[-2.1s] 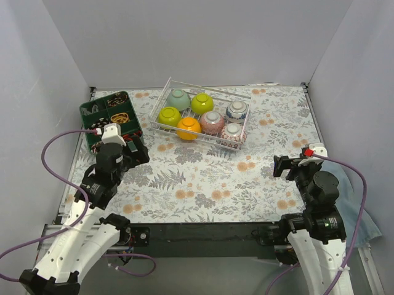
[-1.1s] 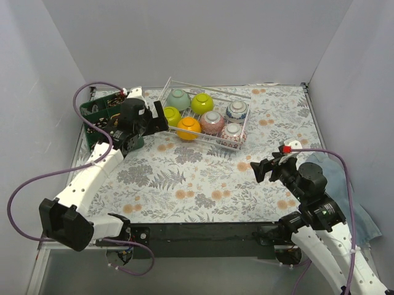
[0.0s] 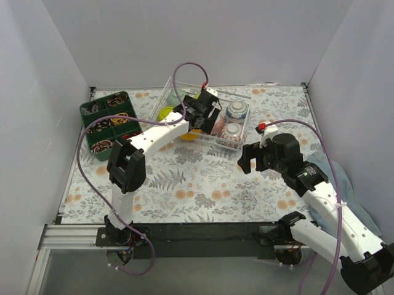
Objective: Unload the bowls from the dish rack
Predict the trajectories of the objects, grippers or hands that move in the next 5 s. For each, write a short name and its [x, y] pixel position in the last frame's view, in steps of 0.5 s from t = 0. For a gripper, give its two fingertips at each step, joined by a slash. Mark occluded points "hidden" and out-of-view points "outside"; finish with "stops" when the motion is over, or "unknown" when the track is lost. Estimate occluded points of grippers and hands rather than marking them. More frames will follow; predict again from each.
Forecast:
orange bowl: [188, 128] hidden [188, 128] [188, 128] [188, 128] [188, 128] [188, 128] [188, 128] [186, 130] [182, 133] [182, 134]
pink speckled bowl: [212, 122] hidden hidden [212, 122] [212, 122] [212, 122] [212, 122] [211, 123] [209, 126] [206, 131] [206, 131]
blue and white bowl: [237, 111] [237, 111] [237, 111] [237, 111] [237, 111] [237, 111] [237, 111] [237, 112] [236, 116] [234, 124] [234, 124]
red and white patterned bowl: [233, 135] [233, 135] [233, 135] [233, 135] [233, 135] [233, 135] [233, 135] [232, 135] [229, 140] [224, 147] [224, 147]
robot's left gripper: [184, 118]/[204, 126] [190, 118]/[207, 130] [188, 119]/[205, 129] [189, 118]/[208, 128] [183, 115]/[204, 120] [171, 119]/[194, 123] [166, 133]/[190, 135] [169, 133]/[192, 135] [170, 134]/[192, 137] [169, 134]/[192, 137] [174, 121]/[196, 126]
robot's right gripper: [238, 162]/[257, 154] [235, 164]/[253, 157] [235, 164]/[253, 157] [235, 165]/[253, 158] [238, 155]/[257, 149] [242, 126]/[261, 128] [235, 119]/[250, 123] [228, 132]/[239, 137] [225, 141]/[234, 145] [216, 161]/[225, 164] [226, 158]/[239, 158]

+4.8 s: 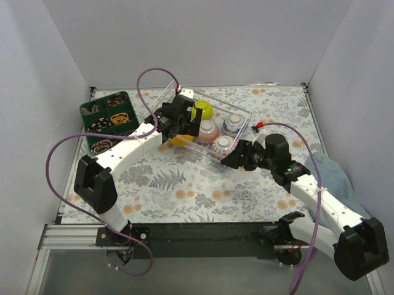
orange bowl: [182, 134] [182, 134] [182, 134] [182, 134] [182, 134] [182, 134] [182, 134] [182, 133] [183, 131] [184, 129] [184, 126]
robot's left gripper: [172, 125]/[194, 129] [177, 123]/[197, 129] [175, 123]/[194, 132] [181, 123]/[198, 134] [180, 127]/[195, 137] [178, 126]/[194, 138] [178, 127]/[192, 139] [179, 127]/[193, 138] [180, 125]/[194, 135] [181, 123]/[194, 132] [183, 118]/[195, 126]
robot's right gripper: [221, 161]/[233, 162] [233, 162]/[248, 161] [235, 165]/[251, 163] stops

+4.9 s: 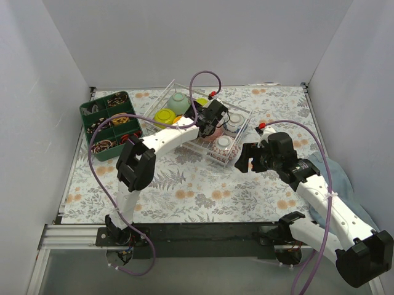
orange bowl: [184, 127] [185, 122] [189, 118] [204, 123] [213, 125] [247, 132] [277, 141] [280, 146] stops
robot's left gripper: [182, 120]/[195, 128] [181, 114]/[196, 119] [183, 110]/[199, 109] [200, 123]/[212, 116] [204, 128]/[215, 119] [187, 118]/[206, 112] [164, 133]/[186, 130] [160, 140]/[182, 138] [163, 139]/[185, 137] [177, 122]/[198, 117] [178, 120]/[192, 105]
robot's right gripper: [235, 164]/[251, 162] [232, 163]/[247, 160] [220, 147]/[232, 142] [207, 134]/[218, 127] [208, 135]/[208, 135] [233, 138]/[233, 138] [269, 139]/[270, 139] [266, 147]/[270, 147] [259, 139]/[277, 140] [257, 142]/[277, 144] [253, 149]/[272, 148]

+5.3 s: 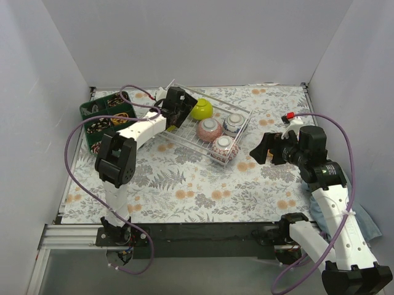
pink speckled bowl: [209, 130] [209, 130] [209, 130] [209, 130] [209, 130] [209, 130] [208, 131] [202, 135] stops
robot's left gripper: [184, 118]/[195, 102] [190, 119]/[199, 102] [191, 117]/[200, 101] [192, 118]/[201, 101] [192, 118]/[201, 101] [192, 117]/[199, 104] [191, 117]/[197, 105] [184, 117]/[193, 106] [182, 114]/[193, 106] [182, 103]/[196, 100] [195, 101]/[209, 110]
robot's right gripper: [251, 152]/[269, 150] [249, 154]/[267, 150] [247, 156]/[265, 150] [247, 156]/[265, 150] [247, 156]/[265, 150] [247, 157]/[264, 151] [247, 157]/[264, 151] [246, 157]/[263, 151] [246, 157]/[263, 151] [245, 157]/[262, 151] [241, 151]/[256, 145]

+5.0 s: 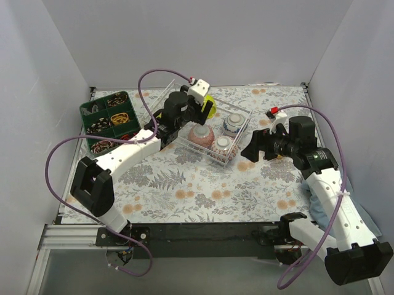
lime green bowl: [205, 107] [209, 124] [213, 137] [217, 149] [220, 155] [225, 158] [244, 164] [262, 167] stops
robot's left gripper: [194, 100]/[208, 109] [199, 112]/[209, 128] [204, 133]/[210, 151] [209, 142]/[212, 160] [208, 147]/[210, 165] [204, 140]/[211, 165] [182, 131]/[201, 145] [171, 134]/[193, 139] [168, 134]/[190, 137] [167, 133]/[189, 136] [167, 115]/[190, 119]
robot's right gripper: [241, 152]/[257, 147] [231, 132]/[243, 125] [222, 127]/[226, 116] [212, 149]/[211, 138] [209, 158]/[209, 157] [213, 162]/[213, 161] [234, 167]/[234, 166] [248, 167]/[249, 167] [250, 164]/[252, 164] [242, 166]/[256, 165] [243, 154]/[263, 153]

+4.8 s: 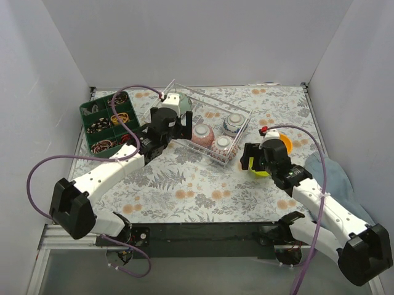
lime green bowl: hidden hidden [165, 120] [165, 120] [164, 120] [163, 120] [168, 120] [178, 115] [192, 109] [208, 116] [211, 119]
robot's left gripper: [167, 124]/[190, 126] [166, 111]/[187, 115] [164, 118]/[180, 124] [162, 117]/[178, 123] [160, 119]/[175, 127] [164, 118]/[175, 125] [168, 118]/[179, 123] [174, 108]/[188, 111] [186, 99]/[201, 96] [201, 114]/[211, 108] [204, 120]/[212, 112]
robot's right gripper: [241, 159]/[260, 159] [243, 158]/[264, 156] [244, 163]/[263, 159] [243, 164]/[263, 160] [242, 165]/[262, 161] [242, 165]/[262, 161] [242, 164]/[260, 160] [230, 158]/[246, 152] [216, 143]/[229, 134] [207, 129]/[218, 118] [208, 127]/[208, 127]

